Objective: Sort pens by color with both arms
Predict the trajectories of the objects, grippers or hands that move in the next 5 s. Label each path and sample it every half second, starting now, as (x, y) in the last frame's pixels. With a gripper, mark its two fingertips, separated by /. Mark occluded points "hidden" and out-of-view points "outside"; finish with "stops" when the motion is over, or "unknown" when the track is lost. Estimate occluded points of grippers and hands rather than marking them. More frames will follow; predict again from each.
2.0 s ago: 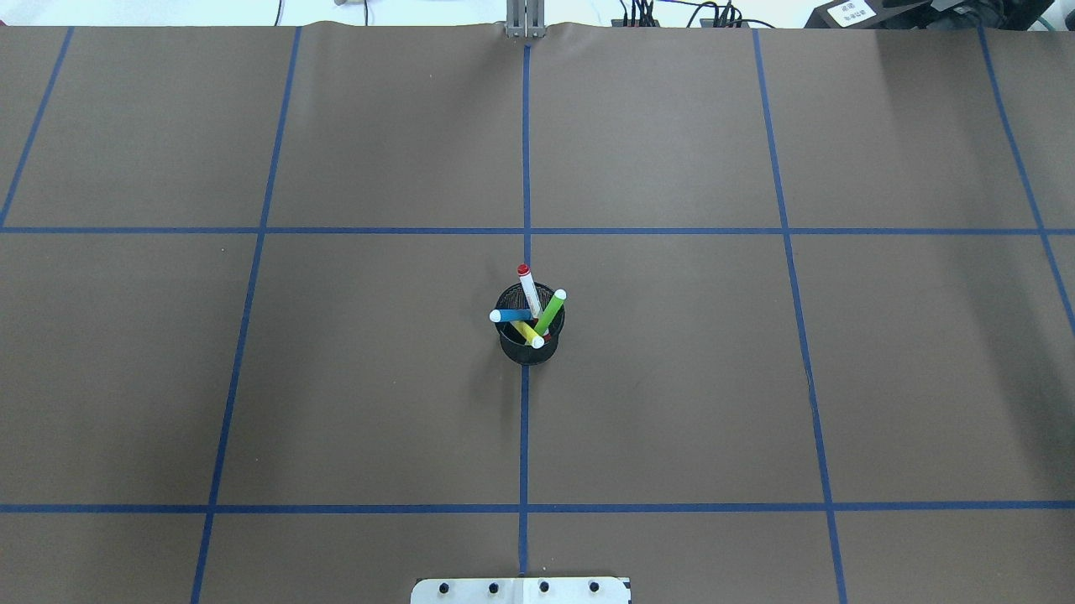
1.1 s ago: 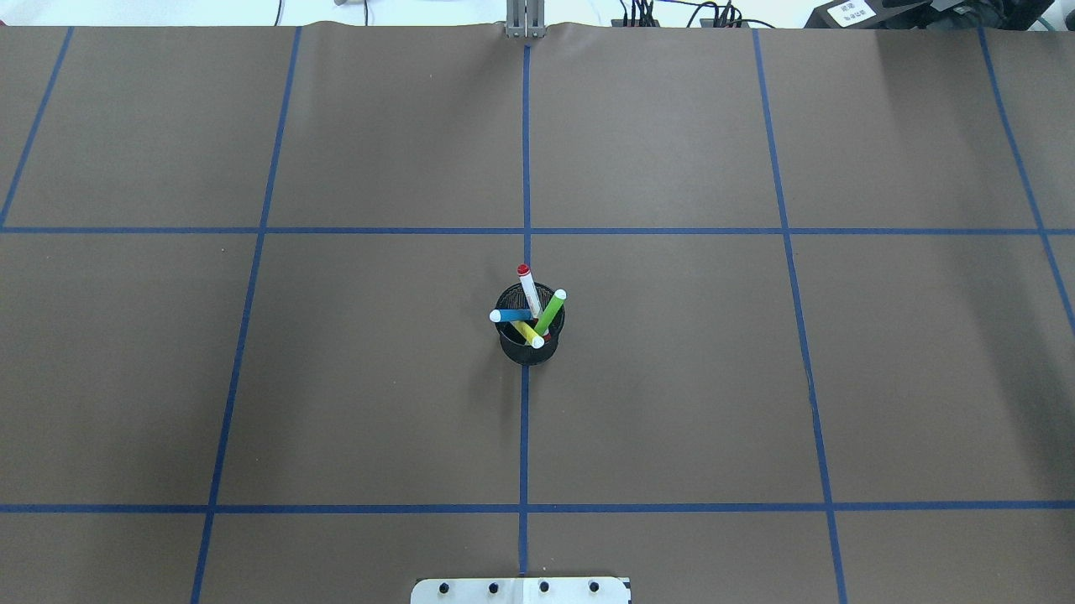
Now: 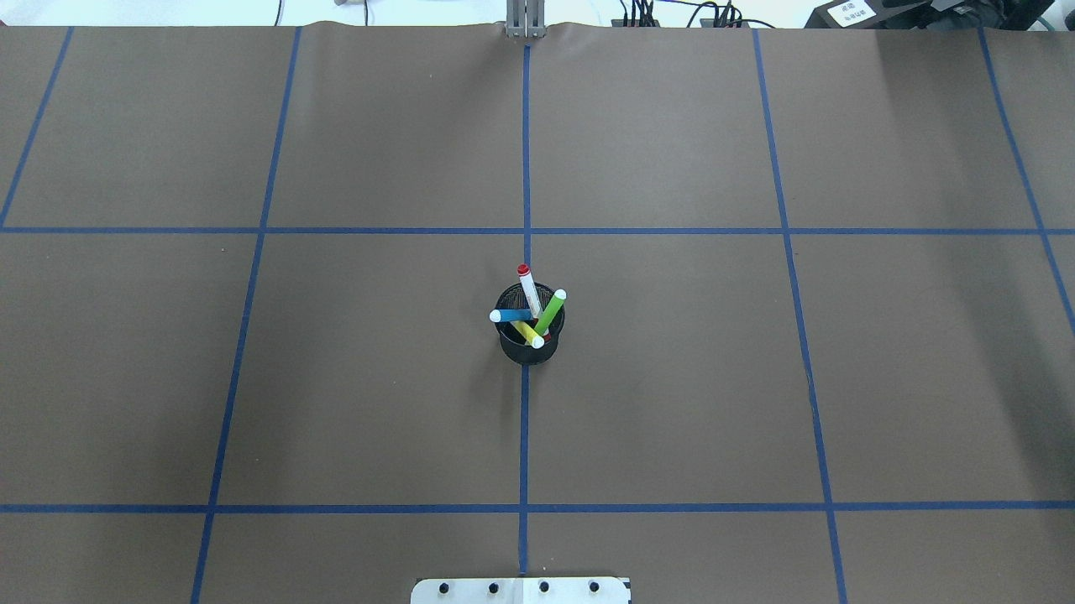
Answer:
robot's right gripper: outside outside (964, 223)/(1029, 224) (761, 256)/(827, 259) (581, 315)/(649, 308) (473, 320)/(525, 305) (455, 316)/(499, 295) (468, 321)/(509, 301) (478, 324)/(511, 307) (485, 322)/(513, 307) (490, 321)/(513, 308)

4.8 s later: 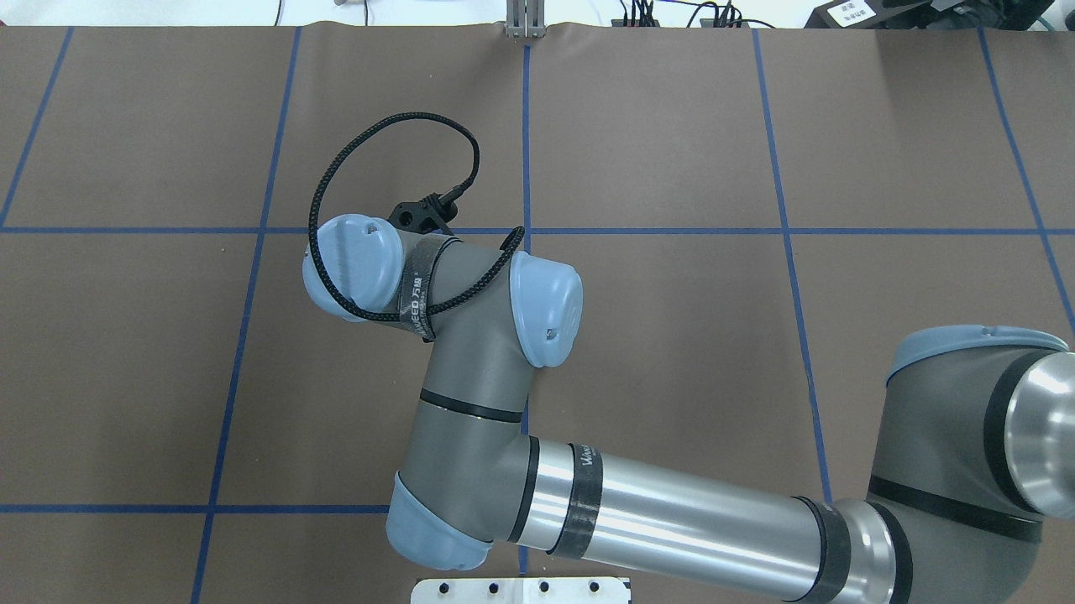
robot's right gripper: (488, 321)/(514, 307) (495, 319)/(508, 312) (496, 317)/(508, 310) (493, 312)/(505, 305) (490, 308)/(504, 301) (536, 230)/(552, 223) (595, 142)/(609, 138) (611, 97)/(624, 95) (613, 127)/(626, 125) (626, 170)/(638, 168) (638, 181)/(650, 179)

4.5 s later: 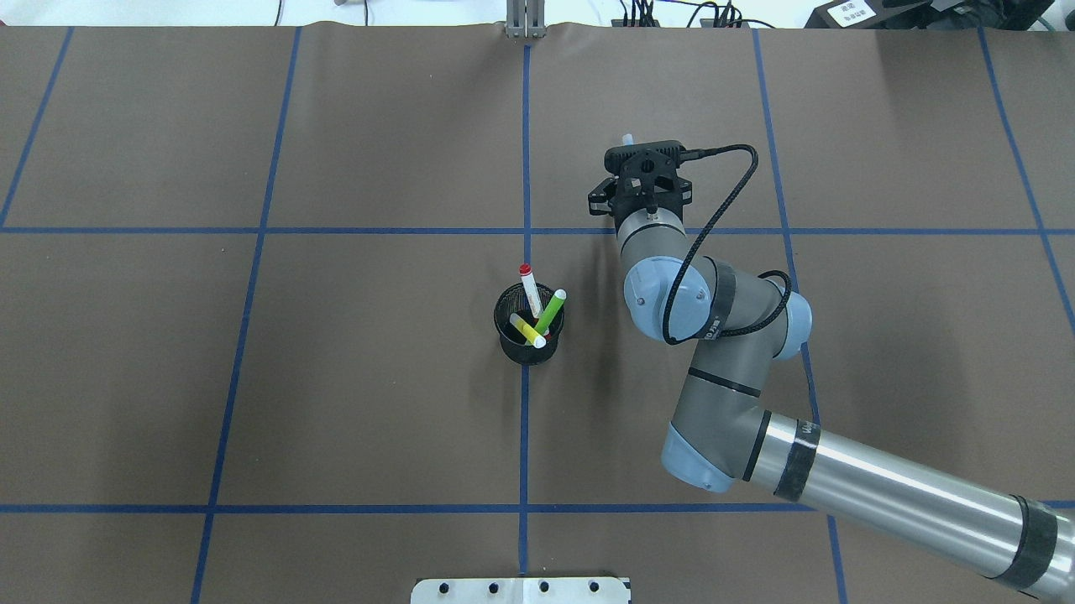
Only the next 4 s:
blue pen: (632, 174) (635, 181) (638, 188) stops
robot's left gripper: outside outside outside outside outside outside outside/(9, 110) (174, 160)/(248, 146) (334, 213)/(404, 202)
robot's right gripper: (626, 170)/(638, 168) (638, 181)/(650, 179) (643, 188)/(655, 187) (641, 191)/(656, 189) (632, 196)/(665, 191) (641, 193)/(688, 188) (698, 147)/(765, 146) (809, 121)/(879, 121) (879, 157)/(946, 152)

